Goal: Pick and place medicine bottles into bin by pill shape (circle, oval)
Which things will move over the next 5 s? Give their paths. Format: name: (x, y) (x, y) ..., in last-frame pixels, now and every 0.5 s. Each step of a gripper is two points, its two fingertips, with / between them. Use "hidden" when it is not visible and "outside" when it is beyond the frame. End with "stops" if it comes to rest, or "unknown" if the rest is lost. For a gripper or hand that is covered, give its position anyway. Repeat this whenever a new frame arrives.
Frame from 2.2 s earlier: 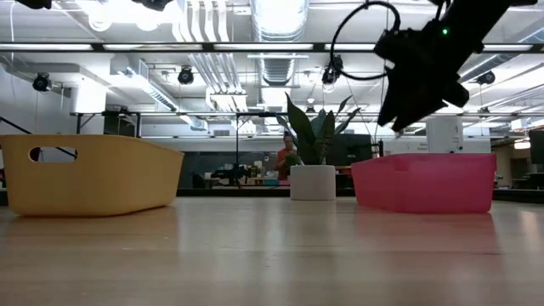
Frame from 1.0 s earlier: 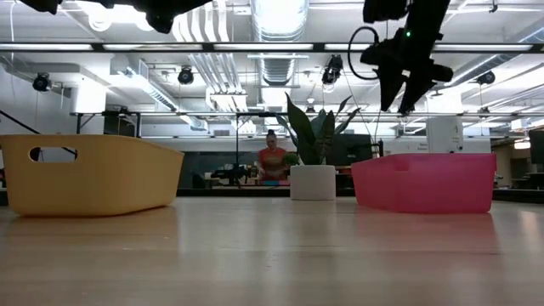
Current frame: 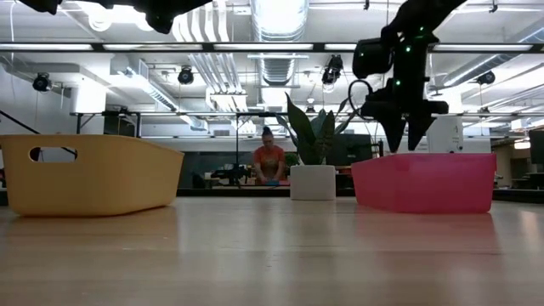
yellow translucent pill bottle: hidden hidden hidden hidden hidden hidden hidden (374, 113) (350, 107) (333, 112) (319, 105)
robot's right gripper: (394, 151)/(411, 149) (394, 162)/(410, 159) (394, 174)/(409, 170) (396, 178)/(407, 175) (398, 176)/(406, 174) (393, 145)/(401, 145) (386, 114)/(393, 116) (370, 100)/(376, 105) (350, 94)/(356, 101) (333, 102)/(340, 109) (320, 91)/(326, 99)

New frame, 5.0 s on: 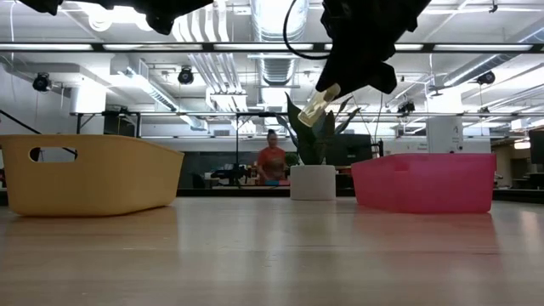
yellow translucent pill bottle: (319, 105) (307, 93) (299, 79) (296, 77) (292, 75) (291, 71) (289, 41) (279, 0) hidden hidden hidden
robot's left gripper: outside (219, 13)/(216, 5) (241, 50)/(241, 40) (261, 70)/(260, 58) (287, 86)/(289, 72) (293, 80)/(294, 75) (294, 60)/(295, 54) outside outside outside outside
robot's right gripper: (320, 91)/(326, 99) (309, 78)/(314, 87) (303, 64)/(306, 74) (295, 63)/(297, 72) (294, 59)/(296, 69) (294, 54)/(296, 65) outside/(312, 6) outside outside outside outside

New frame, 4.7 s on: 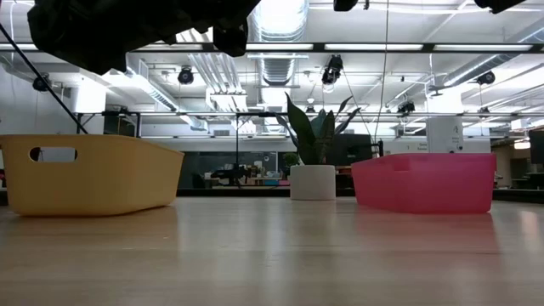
yellow translucent pill bottle: hidden hidden hidden hidden (341, 2) (329, 47) (327, 44) (329, 44) (330, 43) (317, 43) (248, 50)
robot's left gripper: outside outside outside outside outside (293, 1)/outside (325, 30)/(328, 8) (328, 27)/(329, 17) (328, 27)/(329, 18) (322, 27)/(323, 19) (265, 33)/(264, 25)
robot's right gripper: outside outside outside outside outside (318, 42)/(318, 47) (317, 38)/(316, 43) (317, 38)/(317, 44) (317, 36)/(317, 45) (318, 27)/(318, 47) (328, 19)/(329, 37)

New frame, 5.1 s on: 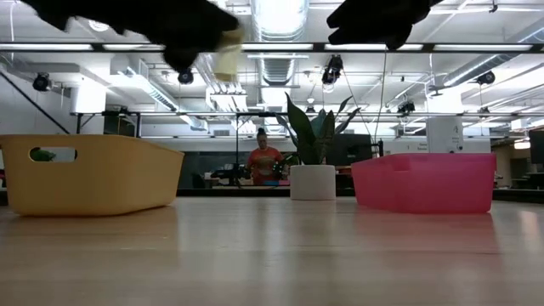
yellow translucent pill bottle: (229, 53) (127, 76) (113, 131) hidden hidden hidden hidden hidden hidden hidden hidden
robot's left gripper: (242, 34)/(240, 26) (141, 57)/(141, 54) (124, 110)/(125, 109) (116, 136)/(118, 135) (116, 139)/(118, 138) (123, 111)/(124, 109) (141, 32)/(140, 27) (146, 7)/outside stops
robot's right gripper: (329, 24)/(331, 41) (326, 23)/(329, 39) (326, 24)/(329, 40) (326, 25)/(329, 41) (326, 25)/(329, 41) (327, 26)/(331, 44) (387, 10)/(383, 54) outside outside outside outside

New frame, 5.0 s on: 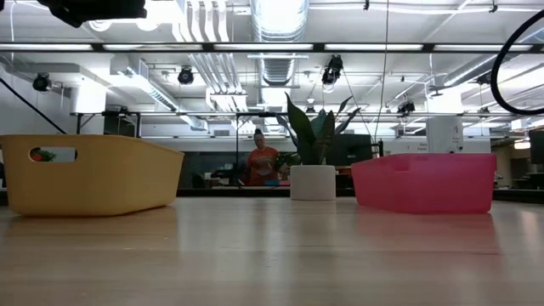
pink translucent pill bottle: hidden hidden hidden (411, 133) (350, 106) (290, 79) (256, 66) (261, 71) (267, 43) hidden hidden
robot's left gripper: (146, 10)/(145, 3) (146, 10)/(145, 2) (147, 7)/outside (146, 7)/outside (150, 20)/(147, 11) (191, 54)/(191, 44) (248, 84)/(249, 70) (255, 87)/(257, 80) (261, 68)/(262, 62) outside outside
robot's right gripper: outside outside outside (417, 113)/(421, 125) (286, 64)/(291, 76) (265, 48)/(269, 62) (266, 51)/(271, 64) (273, 62)/(277, 73) (282, 29)/(287, 52) outside outside

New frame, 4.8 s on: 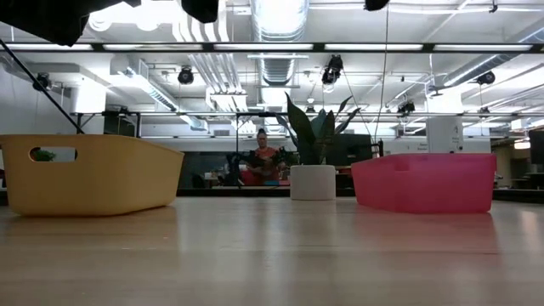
pink translucent pill bottle: hidden hidden hidden hidden hidden (321, 55) (320, 65) (315, 63) (298, 58) (281, 52) (229, 47)
robot's left gripper: outside outside outside outside outside outside (303, 36)/(305, 13) (319, 55)/(324, 35) (320, 49)/(322, 40) (317, 42)/(319, 34) (236, 30)/(236, 22)
robot's right gripper: outside outside outside outside outside (320, 64)/(320, 71) (318, 66)/(318, 73) (316, 65)/(317, 71) (316, 64)/(317, 71) (314, 52)/(314, 68) (316, 24)/(316, 47)

